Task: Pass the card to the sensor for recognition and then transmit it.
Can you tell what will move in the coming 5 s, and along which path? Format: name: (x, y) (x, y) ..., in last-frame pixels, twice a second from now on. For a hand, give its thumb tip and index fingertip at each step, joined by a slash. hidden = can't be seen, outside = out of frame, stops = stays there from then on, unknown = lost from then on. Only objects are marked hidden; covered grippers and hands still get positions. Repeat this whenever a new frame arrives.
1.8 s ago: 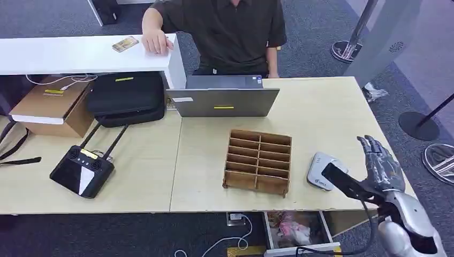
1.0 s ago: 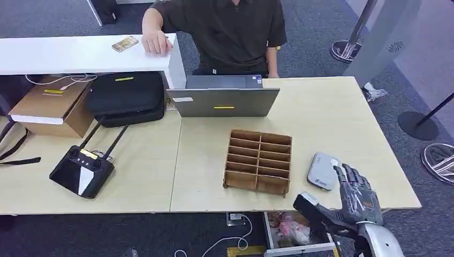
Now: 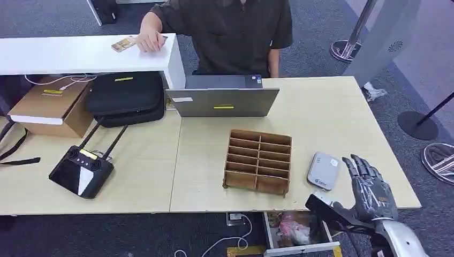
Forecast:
right robot hand: (335, 204)/(343, 158) (309, 208)/(317, 164) (288, 209)/(297, 166) (273, 208)/(282, 166) (266, 206)/(275, 164) (269, 205)/(278, 163) (278, 205)/(284, 164) (277, 202)/(282, 161) (270, 195)/(272, 154) (270, 195)/(271, 155) (271, 191)/(272, 161)

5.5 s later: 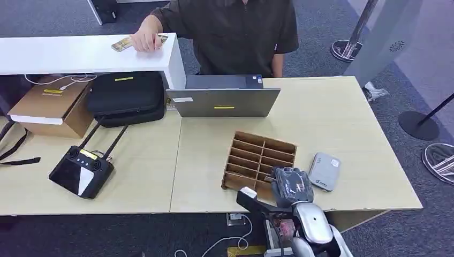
yellow printed card: (275, 180) (288, 173) (317, 164) (318, 128) (293, 73) (272, 39) (267, 48) (238, 26) (156, 40) stops
right robot hand: (274, 183)/(275, 175) (286, 174)/(289, 167) (316, 166)/(320, 159) (318, 129)/(323, 123) (294, 74)/(299, 67) (272, 40)/(277, 33) (268, 50)/(273, 40) (276, 52)/(281, 21) (286, 63)/(302, 29) (342, 103)/(398, 76) (391, 127)/(451, 146)
human hand on the left: (160, 45)/(153, 50) (163, 40)/(158, 46) (200, 38)/(196, 46) (237, 42)/(235, 52) (258, 50)/(259, 61) (270, 48)/(273, 59) (264, 49)/(270, 55) (233, 24)/(240, 33) (171, 39)/(163, 44) (235, 62)/(230, 73) (235, 66)/(230, 80)

